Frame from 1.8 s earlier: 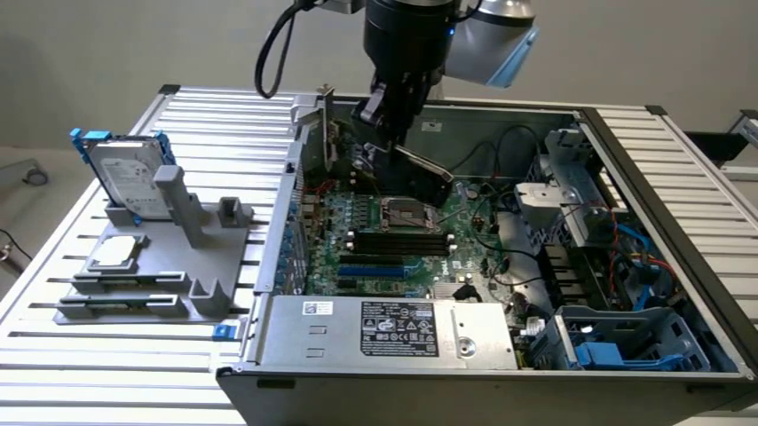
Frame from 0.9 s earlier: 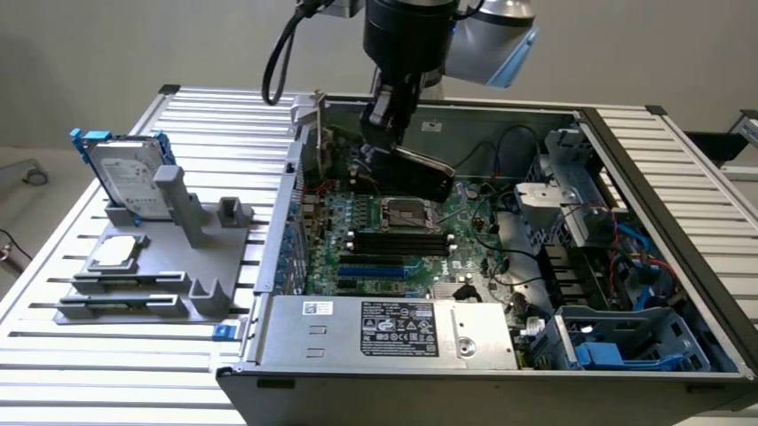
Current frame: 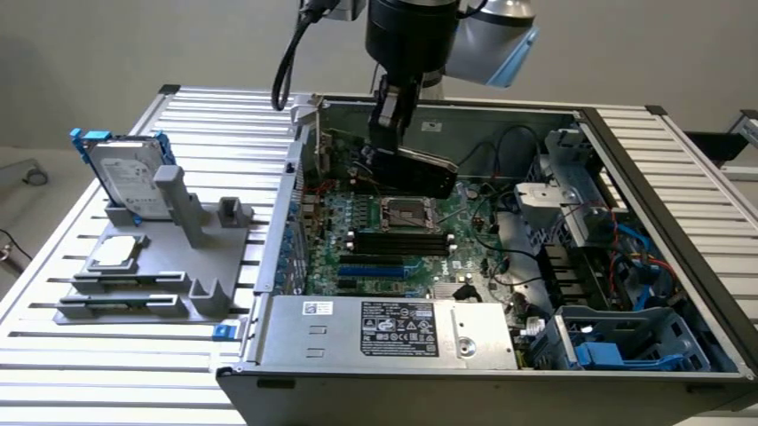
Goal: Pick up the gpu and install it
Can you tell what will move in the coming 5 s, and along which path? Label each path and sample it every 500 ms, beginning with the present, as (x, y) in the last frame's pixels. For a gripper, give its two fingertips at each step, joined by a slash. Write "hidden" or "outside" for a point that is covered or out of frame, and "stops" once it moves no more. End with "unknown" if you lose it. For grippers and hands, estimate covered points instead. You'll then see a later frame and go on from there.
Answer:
graphics card with black cooler: (391, 163) (393, 166) (394, 168) (394, 173) (393, 177) (392, 181) (391, 186) (389, 191) (387, 197) (387, 202) (387, 203)
gripper: (388, 153)/(385, 162) (391, 153)/(388, 162) (393, 154)/(392, 164) (394, 156)/(393, 166) (393, 160)/(393, 170) (392, 168)/(393, 178) (390, 174)/(391, 184) (388, 180)/(389, 190) (387, 186)/(387, 196) (387, 192)/(387, 202) (386, 192)/(387, 203)

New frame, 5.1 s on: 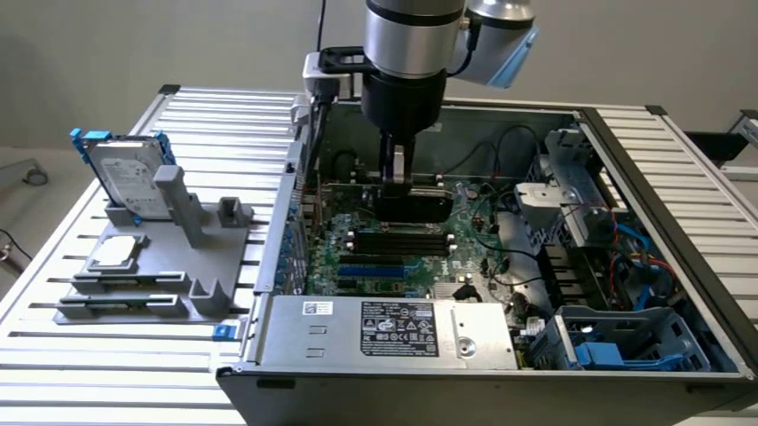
graphics card with black cooler: (387, 204) (387, 209) (387, 217) (387, 227) (385, 233) (383, 237) (382, 239) (380, 241) stops
gripper: (386, 193)/(387, 203) (387, 196)/(387, 206) (387, 206)/(388, 217) (386, 216)/(387, 227) (384, 221)/(385, 232) (382, 225)/(382, 236) (381, 227)/(382, 238) (380, 229)/(381, 240) (378, 232)/(379, 243) stops

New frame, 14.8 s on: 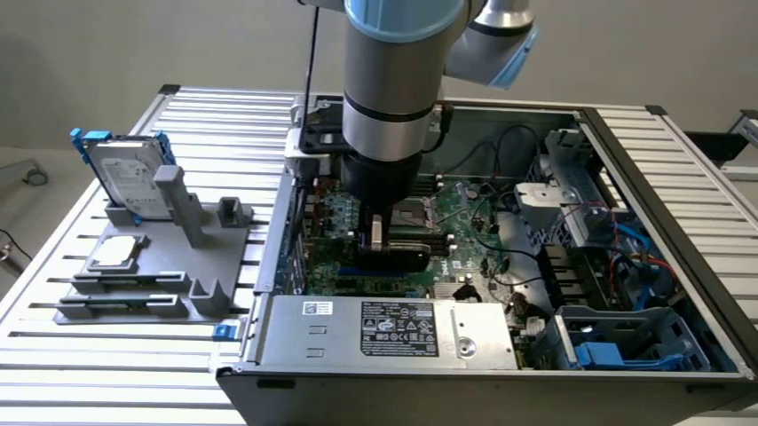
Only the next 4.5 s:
gripper: (367, 245)/(368, 256) (367, 247)/(368, 257) (367, 248)/(368, 259) (367, 248)/(368, 259) (367, 248)/(367, 259) (367, 244)/(367, 260) (367, 233)/(368, 253) (368, 221)/(368, 242) (368, 222)/(369, 232) (368, 227)/(368, 227)

